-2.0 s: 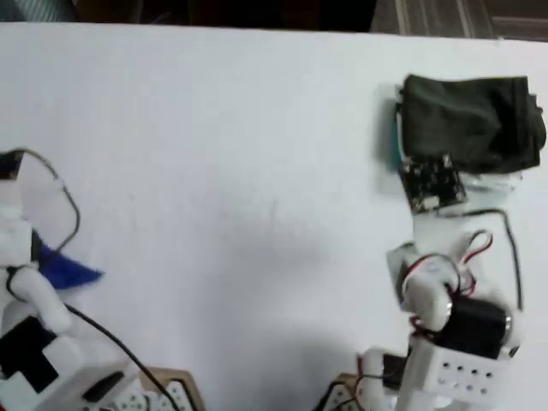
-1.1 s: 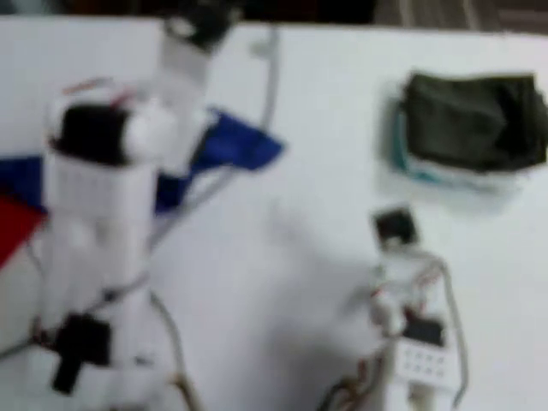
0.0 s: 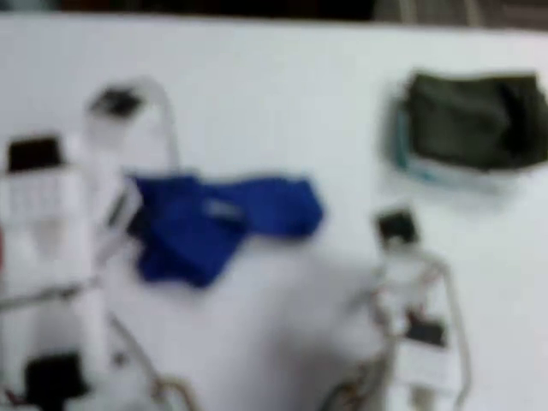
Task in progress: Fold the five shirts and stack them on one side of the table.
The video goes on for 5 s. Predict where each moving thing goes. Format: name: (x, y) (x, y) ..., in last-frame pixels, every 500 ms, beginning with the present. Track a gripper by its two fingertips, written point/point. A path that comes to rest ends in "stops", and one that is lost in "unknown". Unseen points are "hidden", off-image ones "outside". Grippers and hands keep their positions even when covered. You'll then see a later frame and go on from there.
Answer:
blue shirt with white logo: (214, 223) (210, 222) (210, 222) (210, 222) (210, 222) (210, 222) (210, 222) (210, 222) (210, 222) (219, 216) (229, 211)
left gripper: (120, 199)/(142, 229) (67, 214)/(81, 248) (0, 228)/(10, 257) outside outside outside outside outside outside outside outside
right gripper: (364, 298)/(381, 281) (346, 279)/(360, 262) (223, 261)/(235, 240) (225, 247)/(239, 227) (228, 233)/(243, 215) (231, 219)/(247, 202) (213, 238)/(225, 225) (194, 256)/(203, 247) (176, 275)/(181, 270) (235, 237)/(240, 232) (295, 198)/(299, 193)

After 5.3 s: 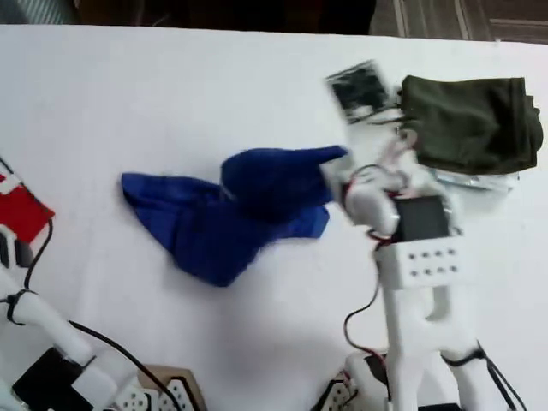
blue shirt with white logo: (235, 208) (272, 211) (278, 223) (278, 226) (278, 226) (278, 225) (276, 224) (274, 223) (273, 224) stops
left gripper: (12, 229)/(26, 259) (79, 208)/(96, 235) (184, 202)/(204, 228) (231, 174)/(252, 195) (256, 173)/(277, 192) (269, 179)/(288, 195) (269, 184)/(279, 193) (263, 192)/(270, 201) (251, 204)/(263, 224) (238, 216)/(256, 246) (215, 217)/(230, 240)
right gripper: (330, 176)/(335, 170) (414, 189)/(416, 183) (419, 230)/(422, 224) (414, 245)/(418, 240) (413, 247)/(417, 241) (413, 247)/(417, 241) (413, 247)/(417, 241) (408, 248)/(413, 243) (398, 253)/(403, 248) (387, 258)/(392, 253) (383, 261)/(388, 257)

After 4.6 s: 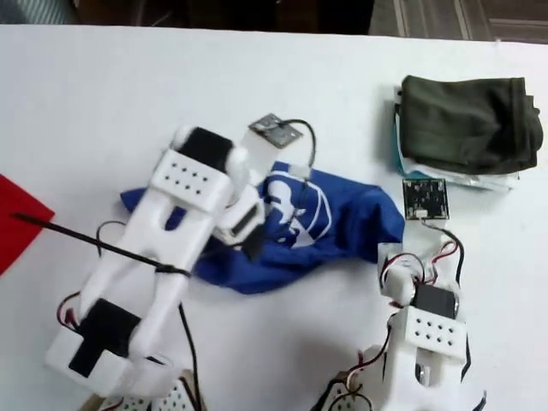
blue shirt with white logo: (271, 226) (271, 226) (270, 228) (263, 232) (259, 235) (257, 236) (255, 238) (255, 238) (255, 237) (255, 236) (247, 227)
left gripper: (235, 218)/(254, 250) (210, 217)/(223, 238) (238, 242)/(244, 249) (235, 242)/(247, 264) (231, 241)/(244, 269) (227, 262)/(237, 294) (226, 285)/(234, 324) (224, 277)/(233, 309) (226, 273)/(232, 290) (229, 271)/(234, 279) (205, 225)/(209, 231)
right gripper: (385, 259)/(390, 254) (383, 262)/(388, 258) (377, 262)/(382, 258) (377, 262)/(382, 258) (377, 262)/(382, 258) (377, 262)/(382, 258) (377, 262)/(382, 258) (377, 262)/(382, 258) (377, 262)/(382, 258) (377, 262)/(382, 258) (378, 238)/(384, 234)

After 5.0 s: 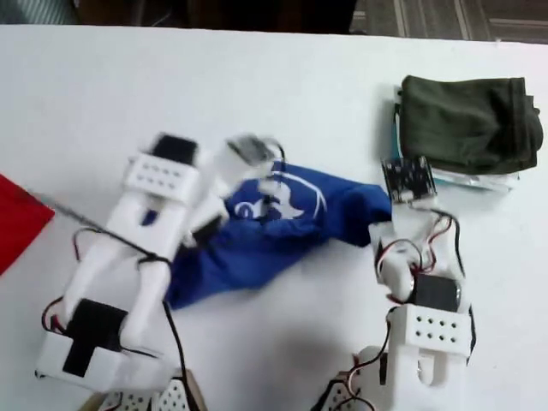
blue shirt with white logo: (247, 227) (248, 170) (276, 113) (258, 162) (241, 211) (242, 220) (250, 226) (253, 224) (255, 193) (255, 188) (255, 188)
left gripper: (205, 225)/(209, 231) (165, 142)/(170, 148) (116, 73)/(122, 79) (124, 146)/(129, 152) (133, 219)/(137, 225) (136, 231)/(140, 237) (139, 233)/(143, 239) (139, 233)/(143, 239) (140, 226)/(145, 232) stops
right gripper: (378, 238)/(384, 234) (379, 134)/(384, 128) (421, 51)/(427, 46) (370, 115)/(376, 110) (319, 179)/(325, 175) (299, 206)/(320, 199) (303, 184)/(323, 177) (289, 173)/(296, 170) (302, 134)/(308, 130) (303, 126)/(319, 122) (320, 147)/(339, 143)

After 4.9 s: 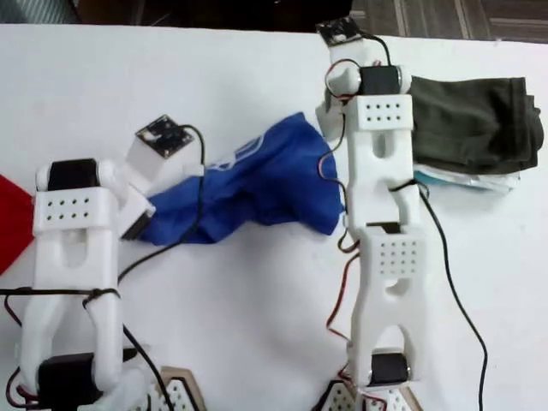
right gripper: (324, 131)/(342, 128) (303, 212)/(325, 204) (296, 226)/(316, 217) (307, 221)/(316, 217) (313, 217)/(319, 214) (317, 215)/(324, 212) (313, 235)/(328, 227) (308, 243)/(328, 235) (302, 246)/(322, 237) (304, 234)/(311, 229) (334, 213)/(340, 209)

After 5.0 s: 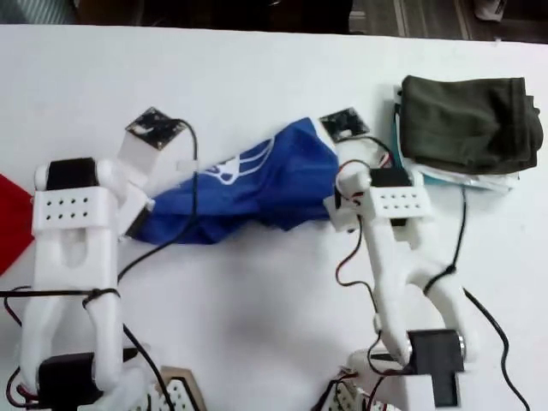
blue shirt with white logo: (254, 190) (252, 205) stops
left gripper: (140, 219)/(145, 226) (154, 236)/(173, 268) (184, 277)/(197, 310) (195, 296)/(205, 324) (187, 291)/(197, 316) (184, 288)/(195, 313) (182, 286)/(193, 311) (181, 286)/(192, 311) (179, 286)/(189, 309) (178, 287)/(186, 303) (177, 286)/(183, 295)
right gripper: (334, 213)/(340, 209) (369, 199)/(375, 195) (375, 197)/(380, 192) stops

